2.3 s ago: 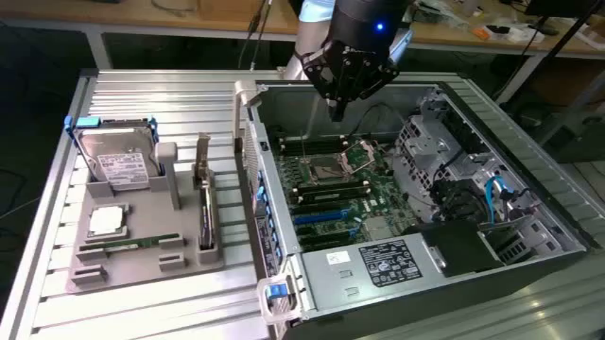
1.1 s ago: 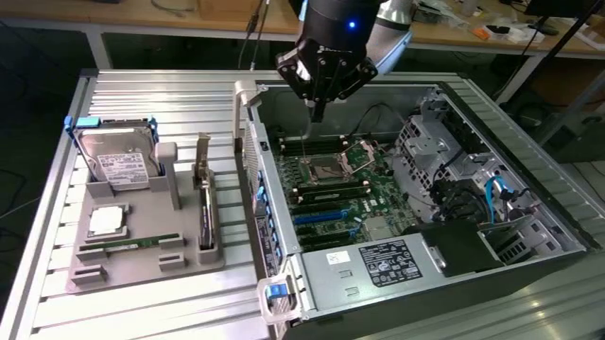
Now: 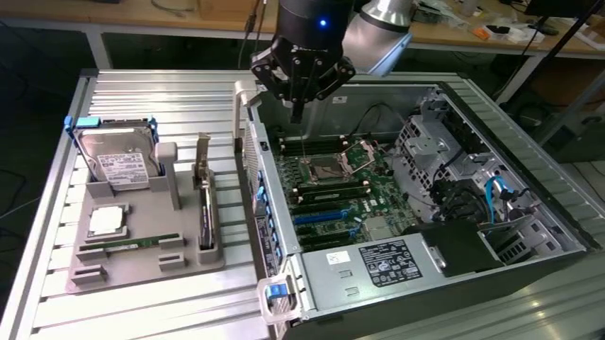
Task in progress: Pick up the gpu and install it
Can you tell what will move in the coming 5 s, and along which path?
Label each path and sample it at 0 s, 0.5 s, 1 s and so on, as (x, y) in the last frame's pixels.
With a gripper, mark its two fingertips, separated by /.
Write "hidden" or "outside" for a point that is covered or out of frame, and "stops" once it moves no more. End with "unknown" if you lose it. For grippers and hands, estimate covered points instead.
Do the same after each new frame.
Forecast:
gripper: (295, 118)/(295, 118) (287, 119)/(286, 119) (278, 119)/(277, 119) (269, 119)/(269, 119) (260, 120)/(259, 120) (251, 120)/(250, 120) (242, 121)/(242, 121) (233, 121)/(232, 121) (223, 121)/(223, 121) (218, 122)/(218, 122) (218, 122)/(218, 122)

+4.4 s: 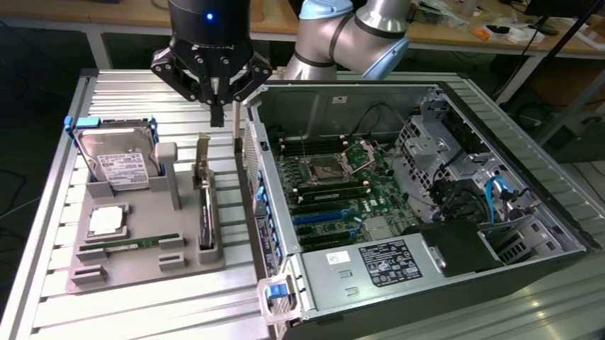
gripper: (218, 122)/(218, 122) (218, 122)/(218, 122) (218, 122)/(218, 122) (219, 122)/(217, 122) (226, 122)/(205, 122) (219, 124)/(192, 124) (218, 132)/(192, 132) (218, 143)/(191, 143) (217, 156)/(191, 157) (218, 168)/(192, 169) (219, 174)/(193, 175)

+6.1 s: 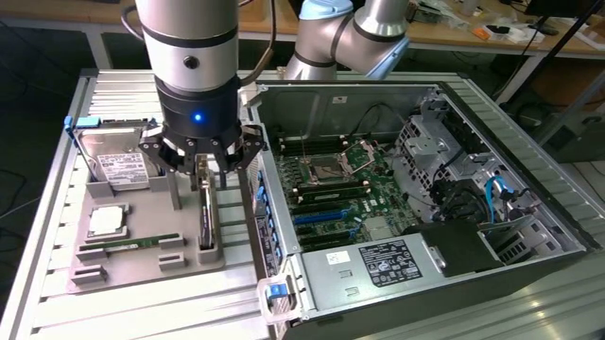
gripper: (223, 183)/(198, 184) (221, 184)/(196, 185) (217, 181)/(193, 182) (215, 185)/(192, 186) (216, 189)/(193, 191) (216, 193)/(193, 195) (216, 196)/(194, 198) (217, 198)/(195, 200) stops

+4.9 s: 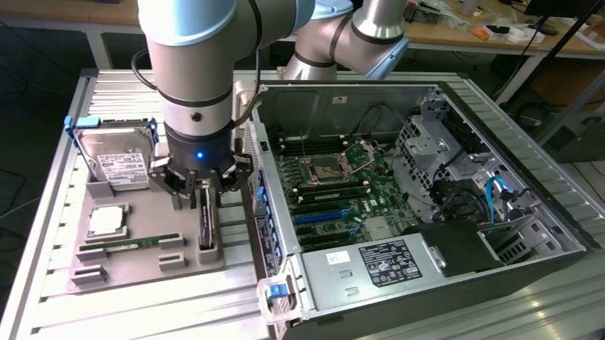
graphics card: (205, 203) (205, 204) (204, 204) (204, 204) (204, 199) (204, 193) (203, 185) (202, 176) (201, 161) (200, 149) (199, 136)
gripper: (218, 201)/(196, 203) (218, 202)/(197, 203) (213, 202)/(202, 203) (213, 202)/(202, 203) (213, 198)/(201, 199) (212, 190)/(200, 191) (211, 181)/(199, 182) (210, 171)/(197, 172) (209, 158)/(195, 159) (208, 144)/(193, 144) (207, 128)/(191, 128)

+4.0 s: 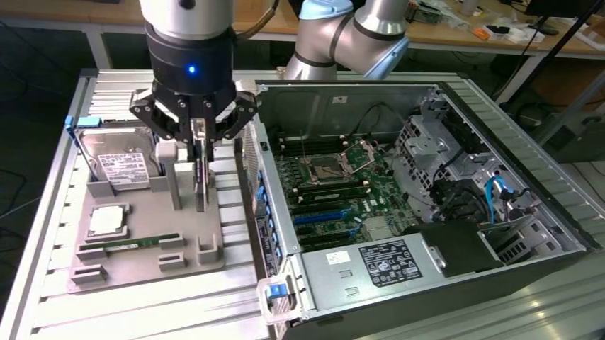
graphics card: (201, 161) (200, 149) (199, 136) (199, 121) (199, 108) (215, 104) (234, 103) (255, 103) (274, 103) (292, 104) (309, 105)
gripper: (209, 158)/(195, 159) (208, 144)/(193, 144) (207, 128)/(191, 128) (205, 112)/(189, 112) (204, 96)/(187, 96) (222, 95)/(206, 94) (240, 94)/(224, 93) (262, 95)/(247, 94) (282, 96)/(267, 95) (299, 97)/(285, 97) (317, 98)/(303, 98)

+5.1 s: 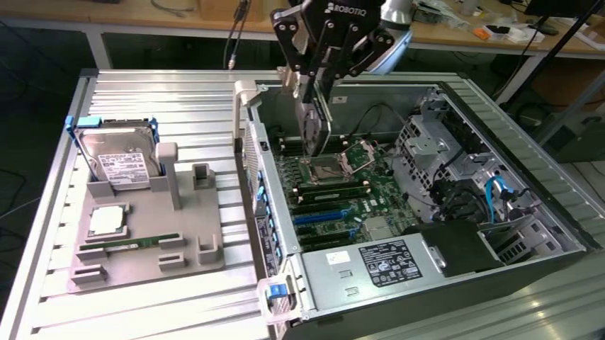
graphics card: (313, 105) (330, 106) (346, 106) (361, 107) (376, 107) (380, 107) (384, 108) (388, 109) (392, 109) stops
gripper: (320, 99)/(307, 98) (336, 99)/(324, 99) (352, 100)/(340, 100) (368, 101)/(357, 100) (384, 102)/(373, 101) (390, 104)/(379, 103) (393, 106)/(382, 106) (398, 107)/(388, 107) (403, 108)/(393, 108) stops

